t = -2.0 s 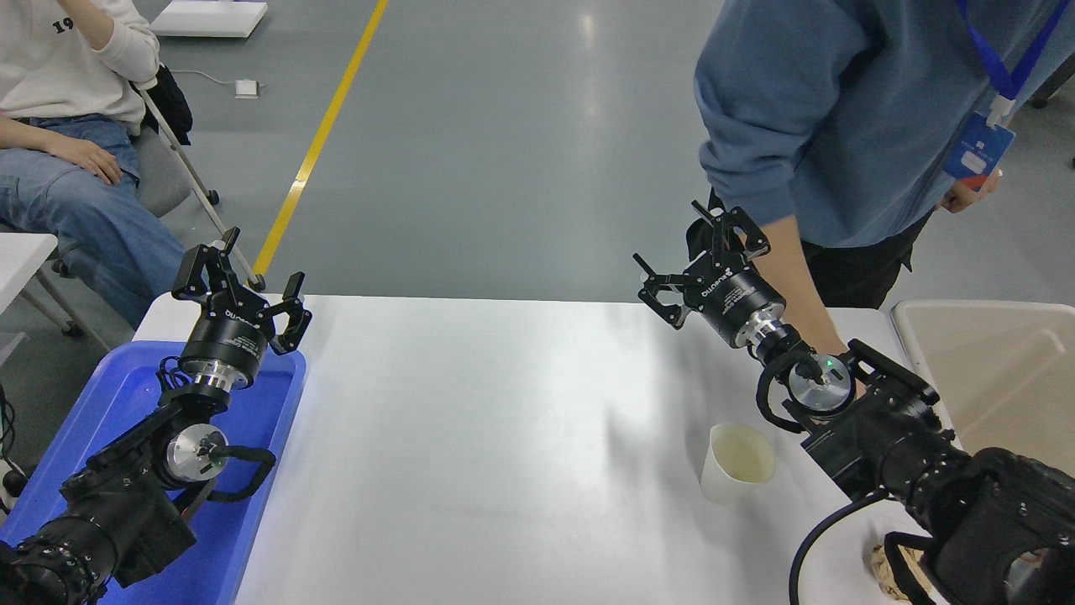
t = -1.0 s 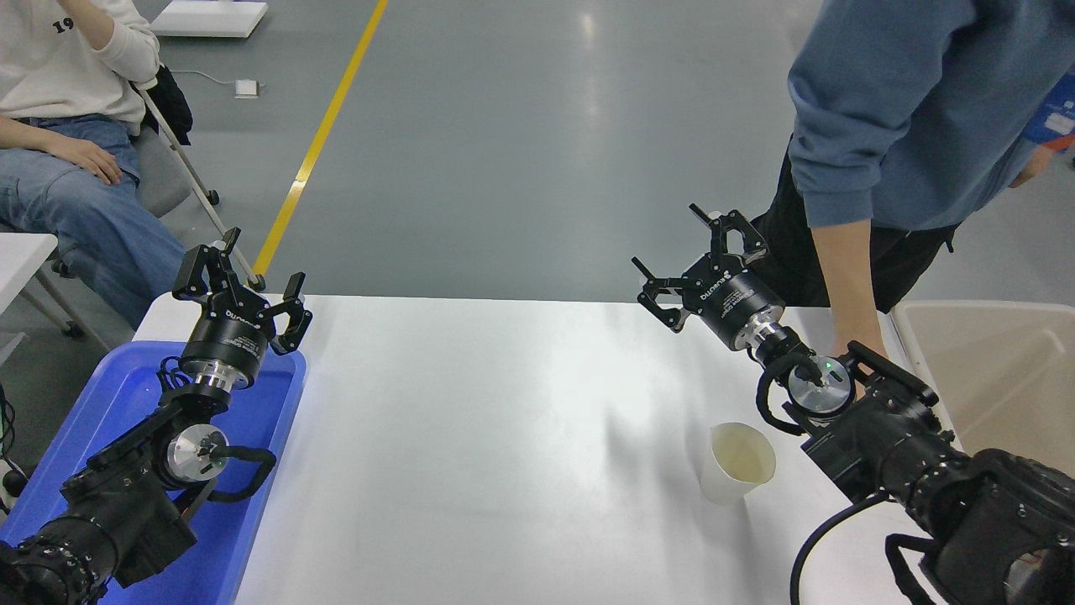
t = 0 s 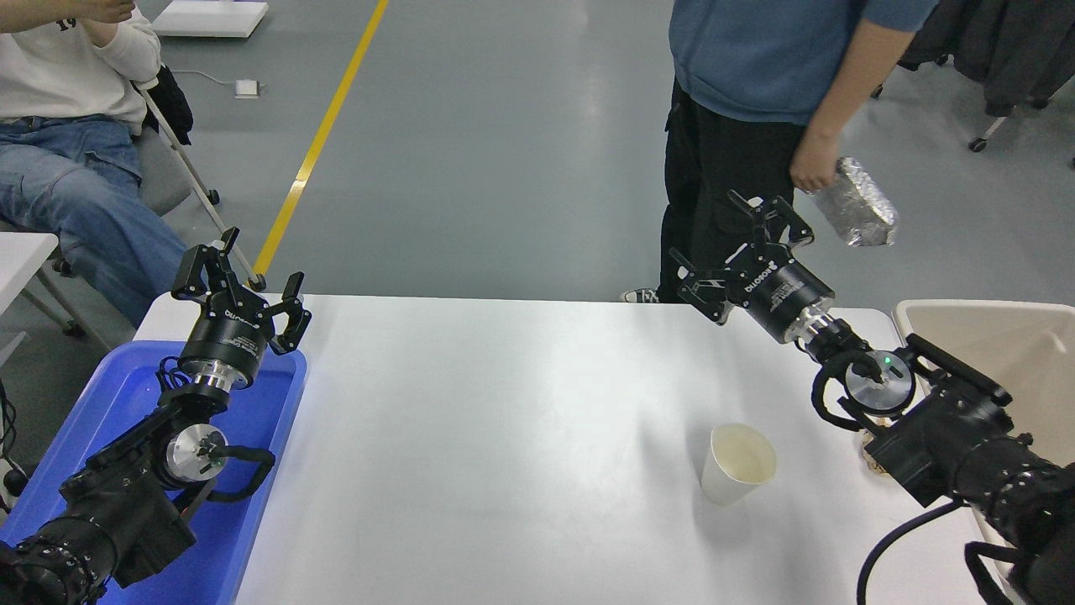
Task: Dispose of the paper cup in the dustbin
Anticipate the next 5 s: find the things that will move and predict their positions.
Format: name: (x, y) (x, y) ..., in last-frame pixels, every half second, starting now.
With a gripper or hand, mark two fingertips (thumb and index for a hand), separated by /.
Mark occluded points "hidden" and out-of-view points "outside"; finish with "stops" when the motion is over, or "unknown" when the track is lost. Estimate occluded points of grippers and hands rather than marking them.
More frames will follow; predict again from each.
silver foil bag: (853, 202) (614, 210) (562, 105) (656, 118) (611, 155) (583, 158) (542, 125) (422, 63) (595, 13) (600, 23) hidden
standing person's left hand (as seen in image): outside outside (595, 29)/(556, 40) (676, 64)/(665, 76) (633, 94)/(621, 108) (598, 96)/(590, 111) (542, 75)/(530, 82) (425, 24)/(420, 27) outside outside outside
standing person's right hand (as seen in image): (796, 181)/(810, 190) (602, 163)/(612, 170) (588, 64)/(590, 78) (671, 66)/(673, 79) (632, 102)/(633, 118) (597, 99)/(597, 116) (599, 78)/(606, 91) (601, 44)/(608, 52) outside outside outside
seated person's left hand (as seen in image): (128, 2)/(131, 13) (116, 111)/(123, 135) (114, 183)/(103, 207) stops
robot's right gripper: (729, 191)/(674, 243) (764, 213)/(714, 273) (734, 268)/(713, 342) (714, 340)/(733, 395) (725, 380)/(762, 413) (738, 415)/(781, 436) (724, 424)/(765, 441) (718, 438)/(752, 452) (717, 455)/(739, 463) (726, 459)/(727, 459) (729, 451)/(729, 451)

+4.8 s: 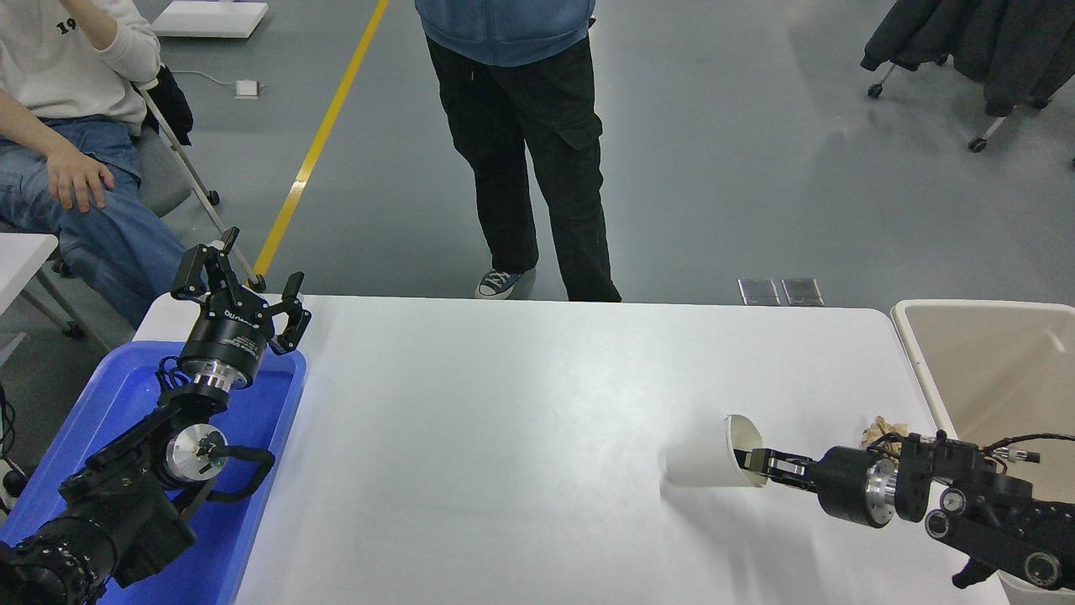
white paper cup: (716, 454) (734, 433) (813, 377) (921, 313) (1029, 291) hidden hidden (1060, 491) hidden hidden hidden
robot's right gripper: (727, 457)/(727, 457) (746, 432)/(746, 432) (828, 372)/(828, 372) (924, 326)/(924, 326) outside outside outside outside outside/(1055, 542) outside/(1062, 441) (1017, 224)/(954, 279)

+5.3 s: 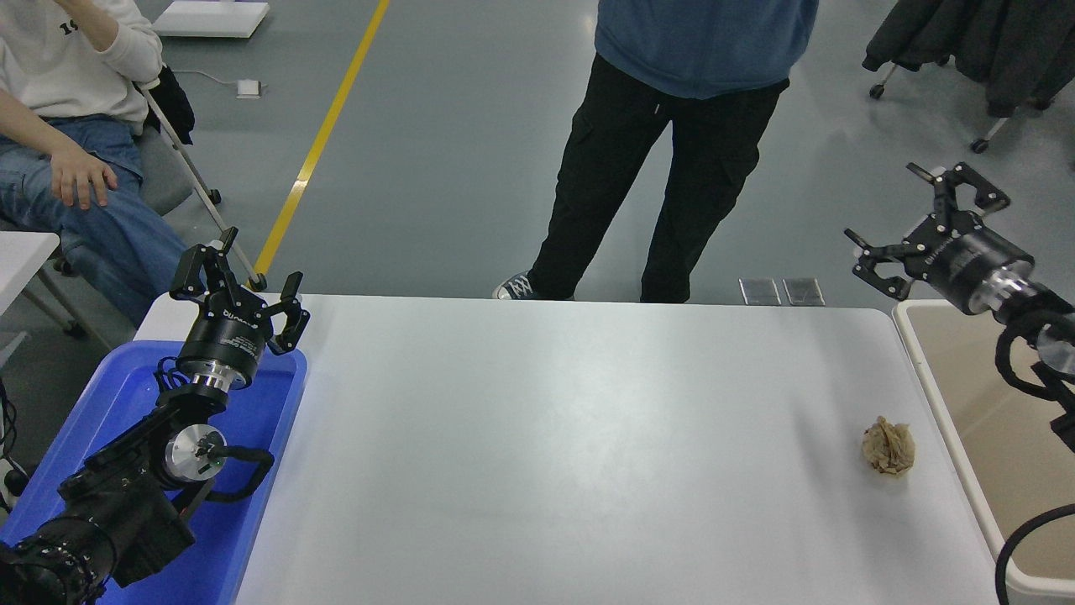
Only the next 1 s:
robot's right gripper: (911, 161)/(851, 222) (802, 147)/(744, 205) (737, 177)/(682, 230)

